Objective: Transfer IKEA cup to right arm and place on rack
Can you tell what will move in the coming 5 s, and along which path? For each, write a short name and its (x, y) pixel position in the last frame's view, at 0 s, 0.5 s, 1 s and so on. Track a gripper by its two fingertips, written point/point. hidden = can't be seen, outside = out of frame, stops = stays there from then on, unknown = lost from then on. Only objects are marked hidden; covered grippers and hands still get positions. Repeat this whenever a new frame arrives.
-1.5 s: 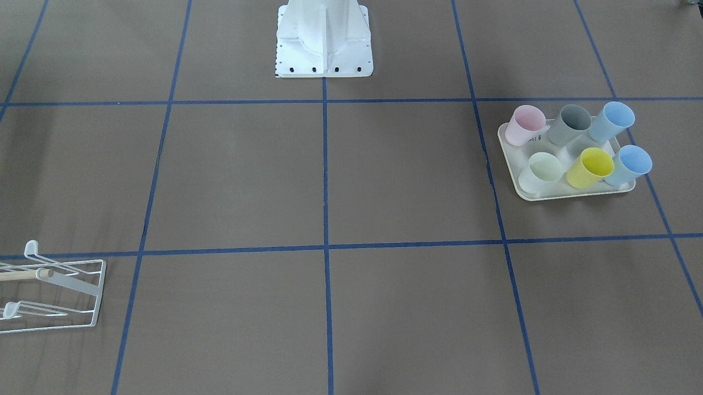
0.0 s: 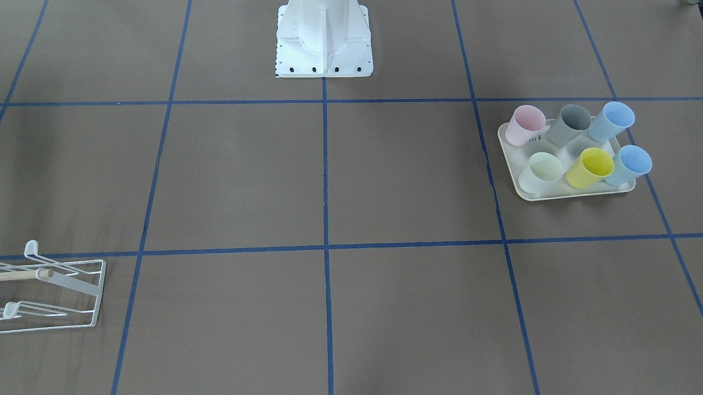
light blue cup: (628, 166) (628, 166) (628, 166) (628, 165) (628, 163) (627, 160) (627, 159) hidden hidden hidden (517, 207)
robot's left gripper: outside outside/(670, 150) (676, 161)/(643, 159) (663, 163)/(637, 161) (656, 163)/(632, 161) (645, 162)/(641, 161) (665, 154)/(664, 154) outside outside (620, 196)/(619, 197) (526, 195)/(525, 195)
robot's right gripper: outside outside outside outside outside outside outside outside (43, 190)/outside (119, 205)/(66, 214) (203, 201)/(160, 211)

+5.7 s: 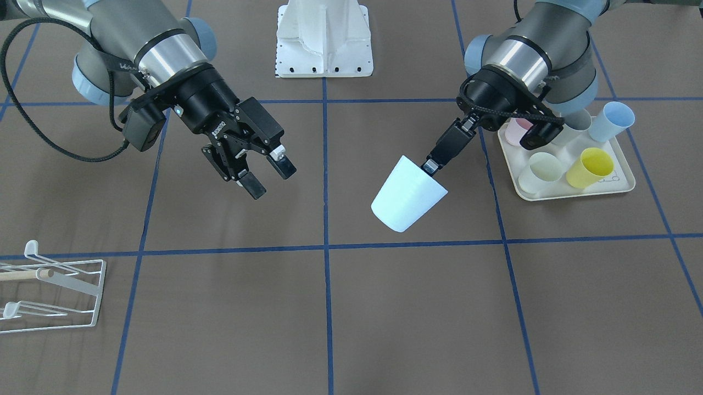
light blue cup: (409, 194) (393, 171) (376, 147) (353, 136) (336, 128) (323, 122) (318, 124) (312, 128) (306, 133) (245, 163) (146, 211)
robot's left gripper: (415, 186)/(415, 186) (409, 167)/(410, 167) (375, 144)/(375, 144) (351, 133)/(352, 133) (333, 123)/(333, 123) (322, 117)/(322, 117) (319, 121)/(319, 120) (317, 123)/(318, 122) (314, 121)/(326, 118) (321, 121)/(341, 113) (361, 120)/(379, 106)
robot's right gripper: (290, 175)/(261, 194) (300, 147)/(287, 173) (312, 125)/(305, 155) (314, 124)/(308, 153) (316, 126)/(309, 155) (318, 125)/(311, 154) (320, 124)/(312, 152) (321, 126)/(314, 152) (319, 136)/(313, 157) (273, 163)/(270, 184) (142, 226)/(146, 240)

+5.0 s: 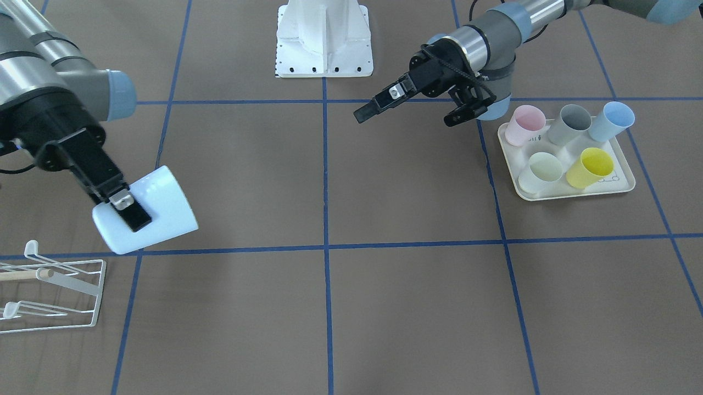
robot's left gripper: (356, 119)/(373, 106) (438, 139)/(452, 124) (495, 153)/(504, 138) (562, 158)/(564, 139) (625, 178)/(610, 161) (681, 188)/(653, 174) outside/(669, 183) outside/(673, 186) stops
robot's right gripper: (155, 222)/(158, 237) outside outside outside outside outside outside outside outside outside outside

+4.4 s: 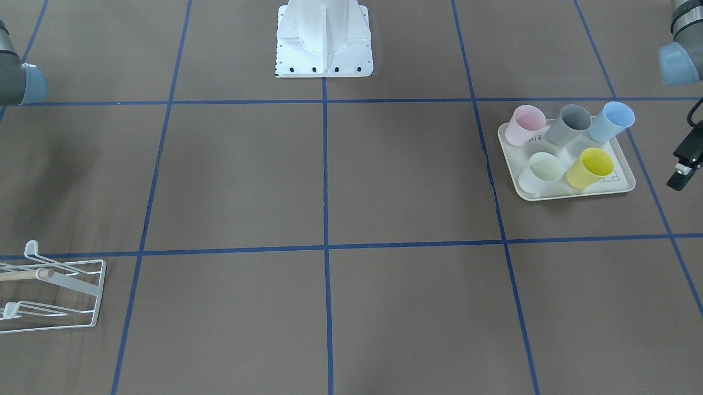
yellow cup: (590, 168) (590, 168) (590, 168) (590, 168) (590, 168) (590, 168) (590, 168) (590, 168) (590, 168) (606, 172) (637, 180)
robot's left gripper: outside/(673, 189) outside/(673, 189) outside/(674, 189) outside/(674, 189) outside/(674, 190) outside/(667, 194) outside/(663, 182) (662, 181)/(621, 168) (632, 174)/(596, 161) (609, 170)/(597, 166) (622, 168)/(621, 167)
robot's right gripper: outside outside outside outside outside outside outside outside outside (6, 158)/outside (15, 156)/(6, 177)

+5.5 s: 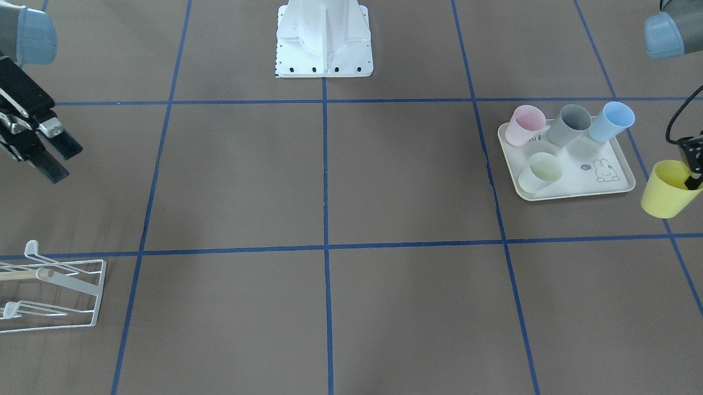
yellow cup: (670, 189) (657, 212) (575, 192) (494, 173) (434, 150) (393, 123) (353, 96) (340, 87) (331, 81) (320, 81) (309, 87)
robot's left gripper: (694, 189)/(692, 189) (675, 209)/(674, 209) (559, 207)/(558, 207) (477, 185)/(477, 185) (421, 146)/(422, 145) (367, 113)/(368, 112) (343, 100)/(344, 99) (334, 93)/(335, 93) (322, 85)/(323, 85) (321, 83)/(321, 83) (317, 81)/(328, 74)
robot's right gripper: (81, 155)/(68, 178) (177, 156)/(160, 179) (263, 137)/(246, 162) (289, 115)/(275, 144) (310, 91)/(298, 125) (319, 81)/(308, 116) (322, 80)/(311, 115) (326, 80)/(314, 114) (327, 80)/(315, 114) (328, 84)/(317, 114) (326, 94)/(317, 117)

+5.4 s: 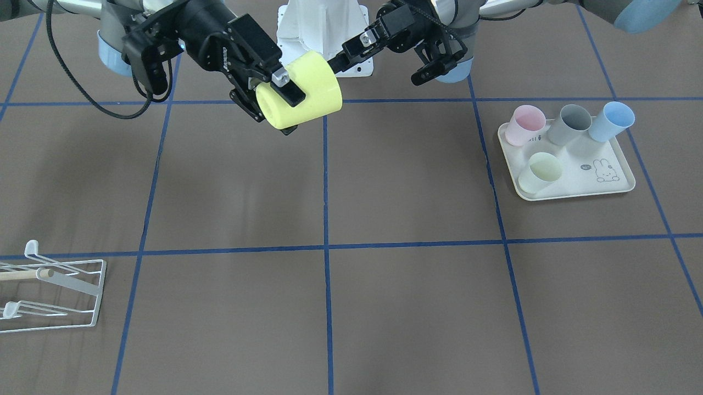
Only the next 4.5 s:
yellow cup: (300, 91) (171, 170) (42, 249) hidden hidden hidden hidden hidden hidden hidden
robot's left gripper: (322, 75)/(344, 54) (355, 89)/(373, 66) (420, 125)/(424, 101) (486, 154)/(477, 133) (529, 164)/(511, 146) (541, 163)/(522, 147) stops
robot's right gripper: (301, 104)/(294, 129) (188, 161)/(186, 183) (24, 271)/(13, 283) outside outside outside outside outside outside outside

